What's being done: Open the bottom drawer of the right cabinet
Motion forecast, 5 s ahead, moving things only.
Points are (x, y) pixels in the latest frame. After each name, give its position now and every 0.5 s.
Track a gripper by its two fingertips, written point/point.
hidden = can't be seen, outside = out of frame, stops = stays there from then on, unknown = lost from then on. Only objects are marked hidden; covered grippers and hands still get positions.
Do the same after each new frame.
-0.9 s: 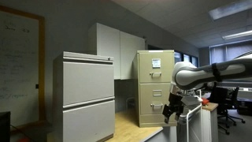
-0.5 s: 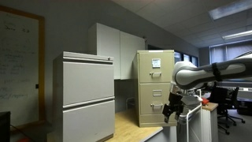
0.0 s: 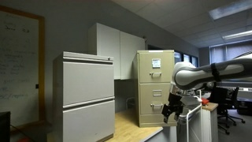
gripper: (176, 120)/(166, 122) (163, 115)/(153, 115) (152, 106)/(142, 103) (154, 101)/(145, 97) (158, 100)/(150, 95) (162, 106)/(154, 102) (165, 109)/(157, 104) (165, 110)/(157, 105) (165, 110)/(158, 107) (162, 108)/(158, 107) (162, 108)/(158, 107)

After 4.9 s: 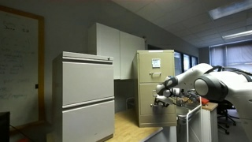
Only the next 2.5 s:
beige filing cabinet drawer: (157, 99) (159, 100) (161, 103) (162, 104) stops
gripper: (162, 108)/(158, 107) (163, 110)/(159, 108) (167, 114)/(163, 112) (170, 117)/(165, 115) (170, 117)/(166, 115) (172, 116)/(165, 114)

